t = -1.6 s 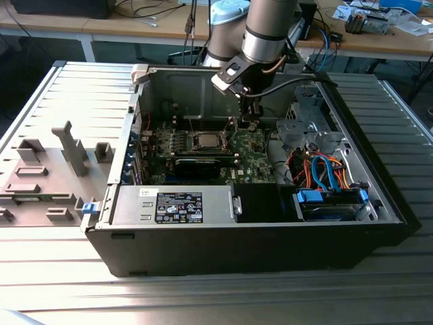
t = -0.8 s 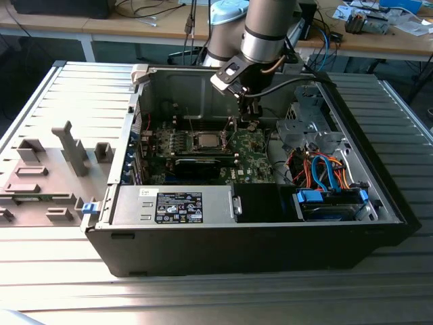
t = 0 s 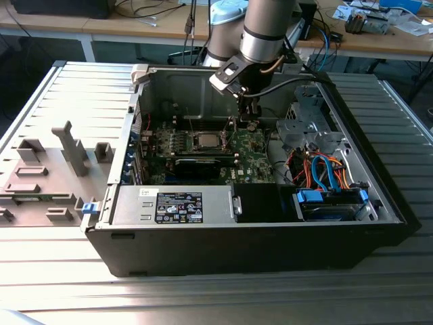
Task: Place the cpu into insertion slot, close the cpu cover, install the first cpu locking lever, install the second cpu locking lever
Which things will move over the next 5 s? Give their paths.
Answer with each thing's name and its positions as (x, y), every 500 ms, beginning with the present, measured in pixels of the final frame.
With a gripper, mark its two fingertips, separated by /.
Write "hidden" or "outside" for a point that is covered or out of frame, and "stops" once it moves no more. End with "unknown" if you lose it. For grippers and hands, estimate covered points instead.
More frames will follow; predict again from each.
gripper: (241, 127)/(241, 127) (241, 127)/(241, 127) (241, 127)/(241, 127) (240, 127)/(240, 127) (238, 127)/(238, 127) (237, 127)/(237, 126) (235, 127)/(235, 126) (234, 127)/(234, 126) (233, 127)/(233, 126) stops

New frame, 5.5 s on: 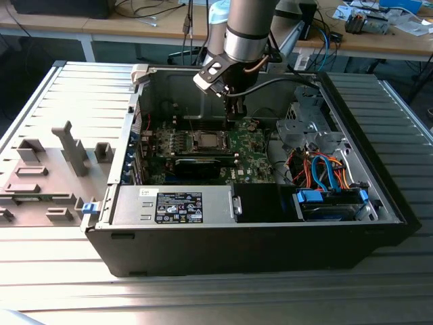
gripper: (229, 127)/(229, 126) (228, 127)/(228, 126) (227, 127)/(227, 126) (226, 127)/(226, 126) (226, 127)/(226, 126) (225, 127)/(225, 126) (224, 127)/(224, 126) (224, 127)/(224, 126) (222, 128)/(222, 127) stops

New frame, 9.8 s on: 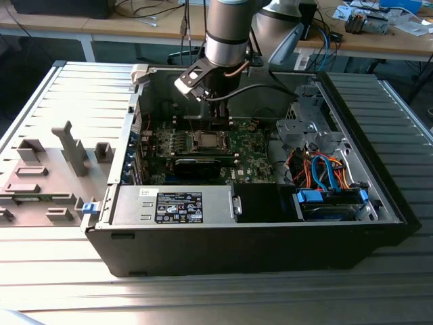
gripper: (214, 130)/(214, 129) (214, 130)/(214, 130) (213, 130)/(213, 130) (212, 130)/(212, 130) (212, 130)/(212, 130) (211, 130)/(211, 130) (210, 131)/(210, 131) (208, 133)/(208, 132) stops

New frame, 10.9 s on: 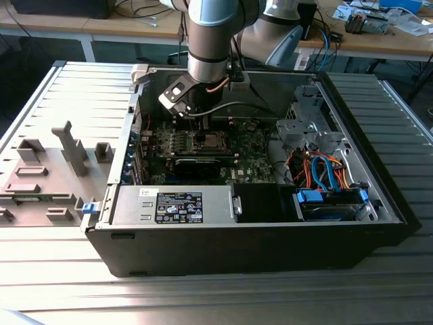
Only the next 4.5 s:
gripper: (201, 140)/(201, 140) (201, 140)/(201, 140) (213, 138)/(213, 138) (213, 133)/(213, 133) (213, 131)/(213, 131) (213, 130)/(213, 130) stops

